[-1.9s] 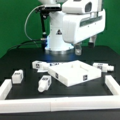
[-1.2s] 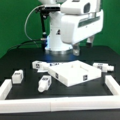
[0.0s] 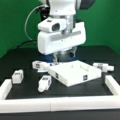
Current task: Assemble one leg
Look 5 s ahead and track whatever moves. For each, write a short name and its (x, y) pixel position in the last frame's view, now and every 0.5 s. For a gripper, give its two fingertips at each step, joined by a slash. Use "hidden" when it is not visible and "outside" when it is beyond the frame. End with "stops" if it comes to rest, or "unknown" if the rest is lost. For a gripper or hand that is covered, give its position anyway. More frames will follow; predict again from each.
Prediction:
white square tabletop: (74, 73) (74, 73) (75, 72) (76, 71) (78, 68) (81, 66) (78, 72) (79, 80) (83, 84) (91, 89) (90, 89)
gripper: (58, 62)/(71, 57) (54, 71)/(67, 66) (55, 79)/(68, 74) (59, 78)/(64, 76) (60, 73)/(61, 73) (60, 69)/(61, 68) (55, 74)/(56, 74) (54, 82)/(56, 82) (57, 88)/(59, 88) (63, 91)/(64, 91) (61, 92)/(66, 91)

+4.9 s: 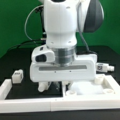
white table leg: (18, 76) (18, 76) (18, 76) (18, 76) (18, 76) (18, 76) (18, 76) (18, 76) (18, 76) (18, 76) (20, 74)
gripper: (62, 91)/(64, 91) (52, 77)/(70, 76) (49, 70)/(68, 68) (21, 67)/(40, 65) (21, 66)/(39, 63) (11, 67)/(28, 65) (6, 72)/(23, 71) (7, 71)/(24, 70) (7, 73)/(23, 72) (8, 77)/(24, 76) (13, 76)/(20, 75)

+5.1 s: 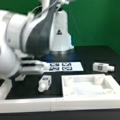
white table leg: (21, 74) (29, 64) (40, 54) (64, 51) (95, 56) (104, 63) (108, 69) (109, 73) (110, 77) (109, 81) (109, 81)
gripper: (16, 72)/(24, 72) (19, 64)/(27, 64) (42, 43)/(51, 43) (55, 45)/(64, 45) (93, 49)/(104, 47) (99, 58)/(110, 57) (102, 59)/(113, 59) (105, 65)/(115, 65) (105, 69)/(115, 69) (105, 74)/(115, 74) (99, 74)/(116, 73)

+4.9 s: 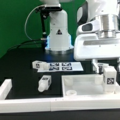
gripper: (104, 74)/(114, 74) (93, 70)/(116, 71) (94, 71)/(117, 71) (94, 71)/(117, 71) (94, 71)/(117, 71) (93, 70)/(116, 70) (88, 71)/(112, 70) (94, 72)/(117, 70) (97, 76)/(119, 75) (104, 75)/(114, 75) (105, 75)/(112, 76)

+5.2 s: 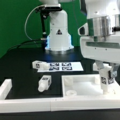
white table leg: (107, 81) (108, 82) (110, 82) (110, 82) (109, 82) (109, 82) stops
gripper: (105, 75)/(112, 77) (106, 74)/(110, 77) (99, 74)/(118, 76) (97, 76)/outside (103, 76)/(116, 76) (105, 75)/(112, 77) (107, 75)/(110, 78) (101, 74)/outside (97, 76)/outside (104, 76)/(114, 76) (103, 76)/(110, 78)

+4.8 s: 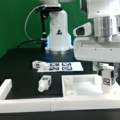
gripper: (103, 76)/(113, 77) (106, 75)/(109, 78) (102, 74)/(116, 78) (101, 75)/outside (101, 78)/(119, 77) (105, 77)/(115, 78) (107, 76)/(111, 79) (105, 75)/(116, 80) (103, 76)/outside (99, 79)/outside (105, 79)/(115, 79)

